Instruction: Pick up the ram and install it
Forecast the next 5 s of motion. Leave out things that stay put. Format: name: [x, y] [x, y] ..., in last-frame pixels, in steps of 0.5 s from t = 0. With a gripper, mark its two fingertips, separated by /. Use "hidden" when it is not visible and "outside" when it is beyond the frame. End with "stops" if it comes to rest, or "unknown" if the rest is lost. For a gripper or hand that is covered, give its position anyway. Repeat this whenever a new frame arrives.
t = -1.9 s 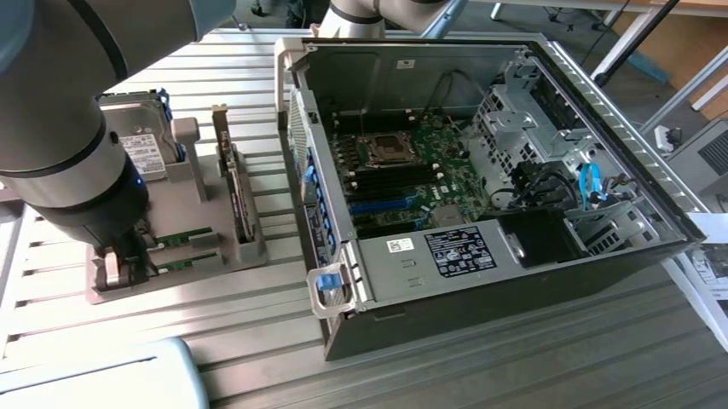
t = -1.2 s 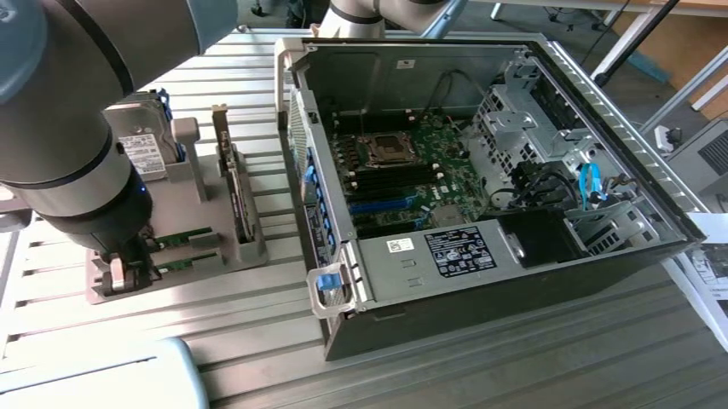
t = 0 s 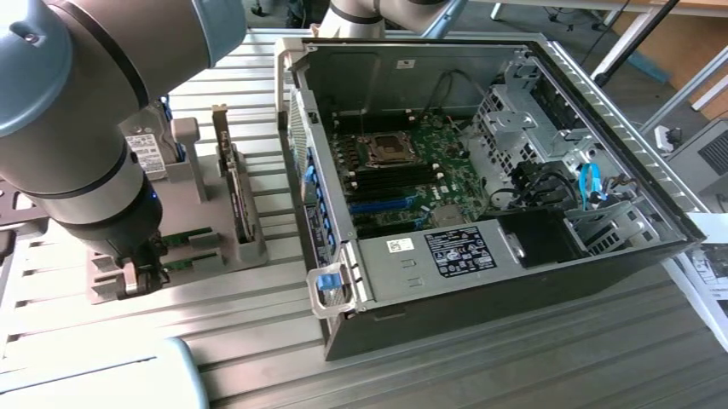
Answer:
green RAM stick: [156, 269] [156, 269] [156, 269] [156, 269] [156, 269] [156, 269] [156, 269] [155, 268] [153, 263] [149, 256] [144, 247]
black two-finger gripper: [150, 286]/[148, 267] [150, 283]/[148, 267] [150, 280]/[148, 267] [151, 276]/[149, 266] [151, 273]/[150, 266] [151, 272]/[150, 266] [151, 272]/[150, 266] [151, 271]/[149, 265] [147, 266]/[146, 260] [142, 258]/[141, 253] [136, 249]/[134, 244]

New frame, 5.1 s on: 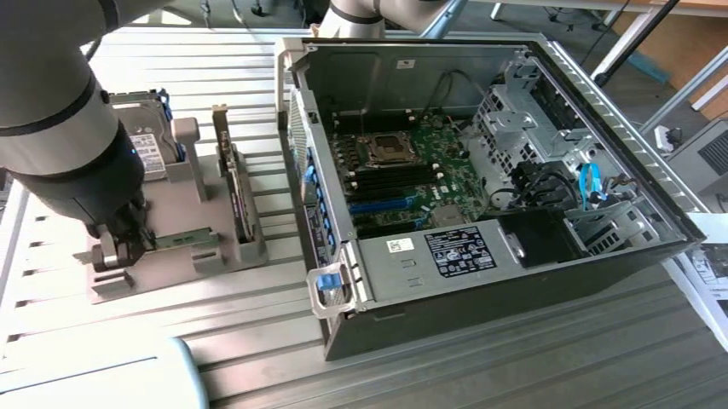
green RAM stick: [143, 245] [134, 236] [129, 227] [122, 216] [115, 204] [104, 190] [102, 179] [121, 175] [147, 173] [169, 172] [196, 170]
black two-finger gripper: [134, 248]/[133, 242] [124, 237]/[123, 232] [117, 228]/[116, 222] [110, 217]/[109, 211] [101, 204]/[100, 199] [89, 189]/[88, 184] [86, 178]/[85, 172] [108, 174]/[106, 168] [135, 172]/[134, 166] [161, 170]/[160, 164] [193, 168]/[192, 162]

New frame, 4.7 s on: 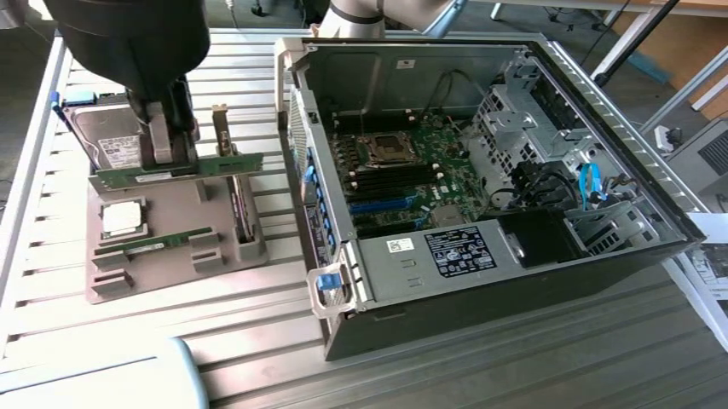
green RAM stick: [179, 172] [208, 169] [238, 166] [265, 164] [292, 162] [315, 161] [331, 160] [347, 159] [373, 157] [398, 155] [421, 153]
black two-finger gripper: [172, 169]/[171, 164] [207, 166]/[205, 161] [239, 164]/[238, 158] [269, 163]/[268, 157] [297, 161]/[296, 155] [321, 159]/[319, 154] [337, 158]/[336, 153] [353, 158]/[352, 152] [378, 155]/[377, 150] [403, 153]/[401, 148] [427, 152]/[424, 146]

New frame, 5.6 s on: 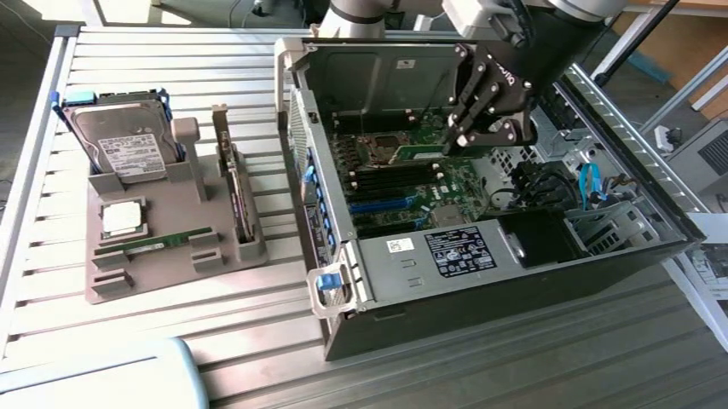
green RAM stick: [445, 151] [458, 149] [471, 147] [475, 138] [470, 125] [467, 119] [466, 115] [469, 116] [473, 117] [473, 117] [479, 118]
black two-finger gripper: [450, 150]/[448, 144] [464, 148]/[461, 142] [477, 146]/[475, 141] [481, 137]/[478, 131] [477, 124]/[474, 118] [474, 117]/[471, 112] [473, 114]/[471, 109] [476, 115]/[474, 110] [479, 116]/[477, 111] [480, 116]/[478, 111] [486, 117]/[483, 112]

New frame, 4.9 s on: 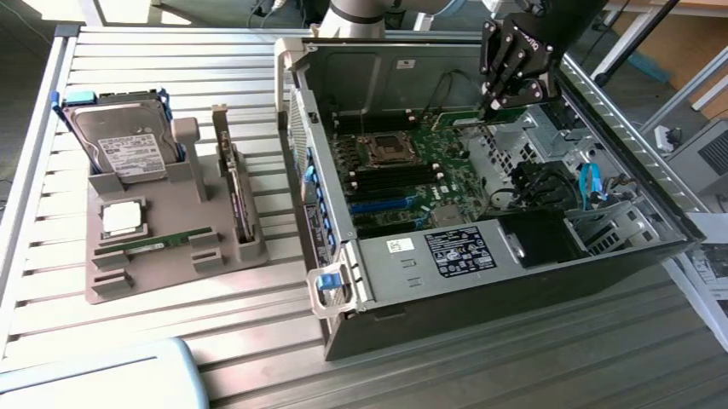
green RAM stick: [479, 118] [475, 119] [466, 120] [459, 122] [453, 124] [447, 126] [441, 128] [435, 131] [429, 135] [422, 138] [415, 142]
black two-finger gripper: [486, 117]/[483, 112] [482, 118]/[479, 113] [472, 119]/[470, 114] [465, 121]/[463, 116] [459, 123]/[456, 118] [452, 125]/[450, 120] [446, 126]/[444, 122] [440, 129]/[438, 125] [433, 133]/[431, 128] [427, 137]/[425, 132] [420, 140]/[419, 136]

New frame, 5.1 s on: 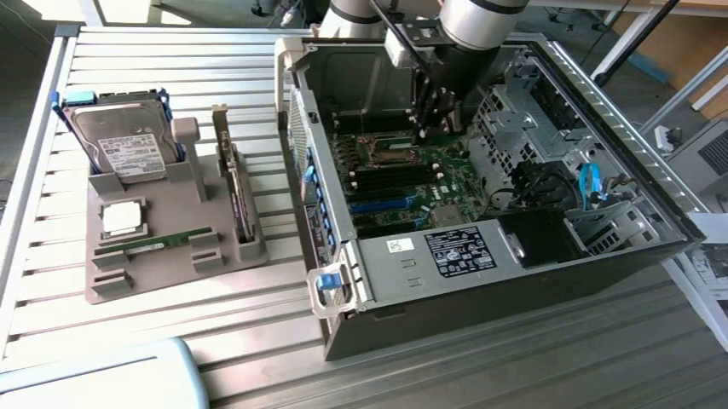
green RAM stick: [414, 143] [409, 147] [404, 151] [402, 155] [403, 160] [403, 164] [401, 168] [399, 172] stops
black two-finger gripper: [419, 141]/[417, 136] [413, 145]/[412, 140] [408, 148]/[407, 144] [407, 153]/[406, 148] [408, 157]/[407, 153] [407, 162]/[406, 157] [405, 166]/[404, 162] [404, 169]/[403, 165] stops

